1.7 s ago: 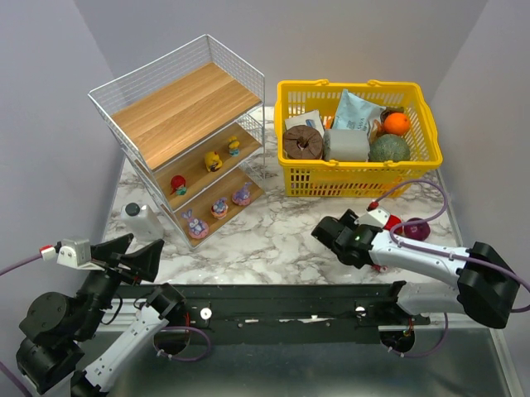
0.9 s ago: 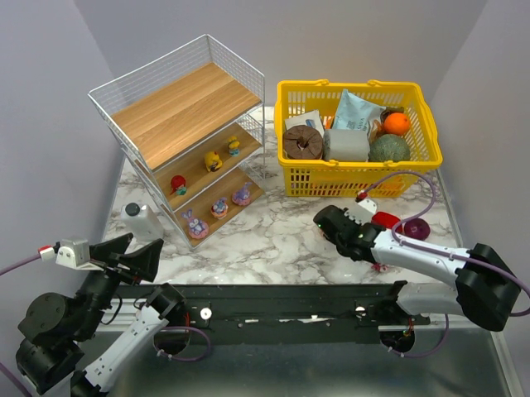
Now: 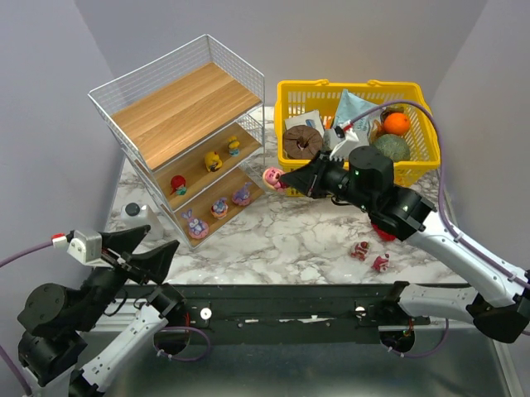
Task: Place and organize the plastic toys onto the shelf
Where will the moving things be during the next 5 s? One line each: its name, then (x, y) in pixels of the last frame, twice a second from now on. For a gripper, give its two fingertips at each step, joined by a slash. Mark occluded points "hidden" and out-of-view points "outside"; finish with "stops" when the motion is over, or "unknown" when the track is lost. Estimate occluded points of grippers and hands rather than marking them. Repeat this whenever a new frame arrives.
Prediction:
pink bear strawberry tart toy: (276, 179) (256, 142) (238, 109) (238, 103) (235, 106) (236, 102) (235, 97) (232, 95) (229, 93) (227, 92) (225, 92)
robot's left gripper: (151, 225)/(178, 239) (159, 214)/(187, 235) (147, 209)/(178, 226) (142, 211)/(173, 226) (138, 212)/(170, 225) (137, 212)/(169, 224) (134, 212)/(166, 223) (132, 212)/(165, 224) stops
robot's right gripper: (285, 176)/(288, 176) (258, 116)/(261, 116) (246, 108)/(250, 109) (245, 100)/(250, 101) (241, 101)/(249, 104) (241, 99)/(250, 103) (239, 90)/(250, 94) (236, 87)/(251, 93) (230, 86)/(250, 91) (219, 93)/(244, 92) (212, 87)/(238, 86)

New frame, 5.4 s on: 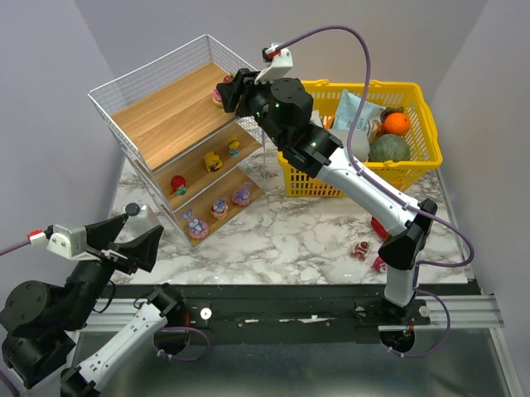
pink bear cake slice toy: (360, 251) (360, 251) (360, 251) (360, 251) (360, 251) hidden hidden hidden hidden (320, 237) (289, 223)
robot's left gripper: (129, 213)/(162, 224) (128, 213)/(162, 224) (129, 213)/(162, 225) (127, 215)/(160, 226) (125, 215)/(159, 226) (139, 215)/(170, 231) (158, 213)/(188, 229) (159, 213)/(189, 229) (159, 213)/(189, 229) (161, 214)/(191, 231) (187, 221)/(211, 245)
robot's right gripper: (217, 84)/(235, 83) (221, 87)/(235, 86) (223, 91)/(237, 88) (215, 95)/(241, 91) (237, 98)/(264, 92) (309, 173)/(334, 177) (352, 229)/(374, 246) (357, 235)/(373, 251) (356, 237)/(365, 245) (318, 227)/(328, 228) (289, 216)/(296, 212)

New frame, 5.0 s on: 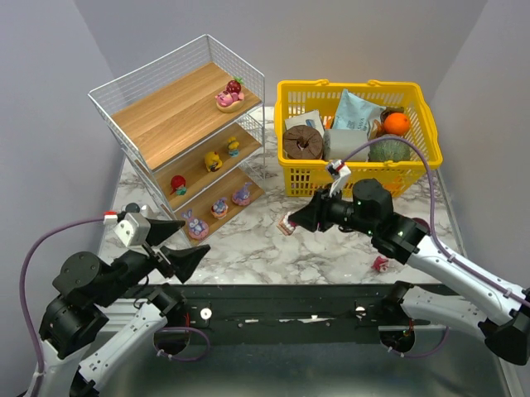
pink bear cake slice toy: (289, 222) (258, 227) (243, 235) (236, 235) (232, 231) (228, 227) (223, 224) (219, 226) (215, 226) (213, 174) (191, 131)
robot's left gripper: (187, 221)/(211, 245) (218, 224)/(233, 252) (225, 223)/(237, 254) (228, 220)/(239, 250) (234, 227)/(240, 244) (231, 225)/(236, 242) (225, 225)/(227, 242) (222, 224)/(223, 242) (219, 221)/(220, 241) (190, 211)/(205, 231) (169, 220)/(194, 230)
robot's right gripper: (289, 216)/(296, 212) (261, 223)/(262, 213) (246, 232)/(245, 221) (238, 233)/(238, 222) (237, 230)/(237, 220) (230, 234)/(229, 216) (223, 238)/(220, 216) (219, 230)/(217, 218) (216, 226)/(214, 214) (211, 172)/(216, 162) (184, 127)/(195, 120)

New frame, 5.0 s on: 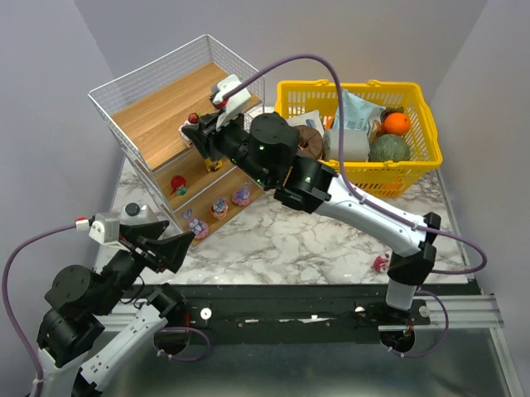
pink bear cake slice toy: (191, 131) (200, 124) stops
robot's right gripper: (184, 127)/(195, 120) (191, 121)/(203, 114) (188, 119)/(205, 110) (186, 119)/(207, 106) (180, 120)/(208, 102) (220, 125)/(250, 107) (333, 185)/(360, 192) (358, 217)/(380, 234) (378, 244)/(393, 265) (380, 254)/(386, 262) (325, 235)/(334, 241)

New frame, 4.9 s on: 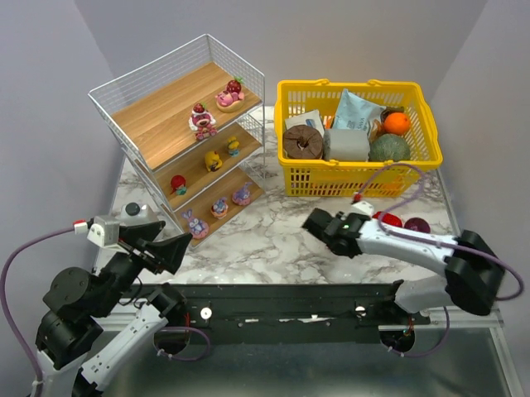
pink bear toy with cream hat: hidden hidden hidden (276, 245) (274, 244) (273, 243) (272, 242) (274, 239) (260, 221) (226, 174) (182, 149)
robot's left gripper: (165, 221)/(191, 232) (159, 220)/(185, 231) (158, 220)/(184, 231) (157, 220)/(183, 231) (151, 218)/(177, 233) (142, 215)/(167, 236) (139, 213)/(165, 235) (139, 213)/(166, 235) (128, 212)/(157, 230) (98, 217)/(134, 217) (95, 221)/(132, 218)
robot's right gripper: (332, 236)/(341, 242) (268, 239)/(278, 241) (255, 235)/(282, 236) (260, 240)/(282, 226) (258, 247)/(273, 228) (263, 247)/(276, 229) (264, 248)/(274, 231) (265, 244)/(272, 235) (251, 227)/(258, 217) (218, 185)/(229, 175) (170, 158)/(185, 148)

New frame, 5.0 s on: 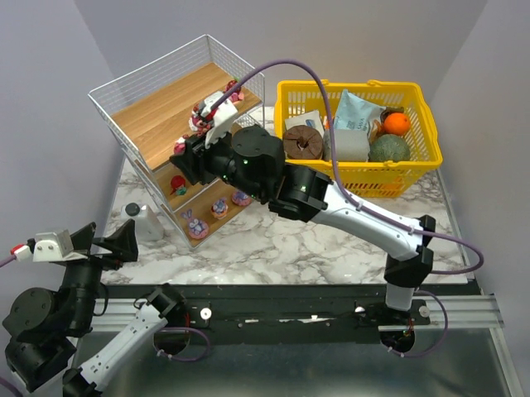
pink bear toy with cream hat: (182, 149) (170, 146) (166, 144) (165, 144) (164, 144) (163, 144) (163, 144) (163, 144) (162, 141) stops
robot's left gripper: (95, 221)/(132, 218) (94, 222)/(131, 219) (92, 224)/(128, 221) (91, 224)/(127, 222) (90, 225)/(126, 222) stops
robot's right gripper: (170, 158)/(185, 148) (156, 154)/(172, 145) (152, 153)/(168, 142) (150, 155)/(170, 141) (149, 160)/(169, 144) (149, 165)/(172, 143) (165, 160)/(181, 144) (167, 159)/(170, 156) (169, 155)/(171, 153) (171, 150)/(173, 149) (192, 148)/(194, 147)

